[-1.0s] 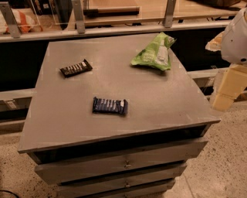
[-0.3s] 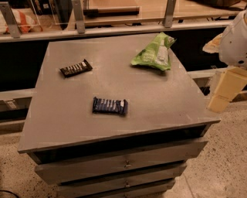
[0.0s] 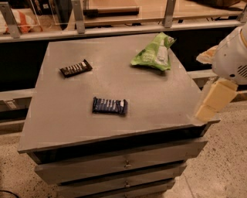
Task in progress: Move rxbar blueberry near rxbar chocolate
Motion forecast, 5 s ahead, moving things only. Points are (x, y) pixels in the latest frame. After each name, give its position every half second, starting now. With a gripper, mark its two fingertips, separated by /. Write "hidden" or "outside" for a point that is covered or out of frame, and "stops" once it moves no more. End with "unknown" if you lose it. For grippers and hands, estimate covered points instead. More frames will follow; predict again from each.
blue rxbar blueberry bar: (110, 106) (110, 106) (110, 106) (110, 106) (110, 106) (110, 106) (110, 106) (110, 106) (110, 106) (111, 104) (112, 101)
robot gripper: (197, 122)/(198, 58) (169, 129)/(180, 67) (147, 131)/(161, 72) (133, 131)/(147, 73) (130, 130)/(146, 73) (120, 129)/(136, 76) (112, 129)/(127, 80) (105, 122)/(118, 87) (99, 116)/(108, 94) (101, 110)/(109, 93) (103, 104)/(109, 92)

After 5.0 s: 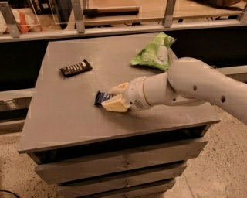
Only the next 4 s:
blue rxbar blueberry bar: (112, 101) (117, 89) (117, 81) (113, 74) (105, 68) (99, 67) (95, 66) stops
black rxbar chocolate bar: (76, 68) (76, 68) (76, 68) (76, 68) (76, 68) (73, 69) (71, 69) stops
robot gripper: (103, 104)/(109, 92) (107, 92)/(114, 80) (108, 84)/(115, 72) (104, 76)/(111, 66) (95, 70)/(103, 60) (90, 69)/(97, 59) (87, 68)/(94, 58) (86, 70)/(98, 53) (86, 74)/(108, 44)

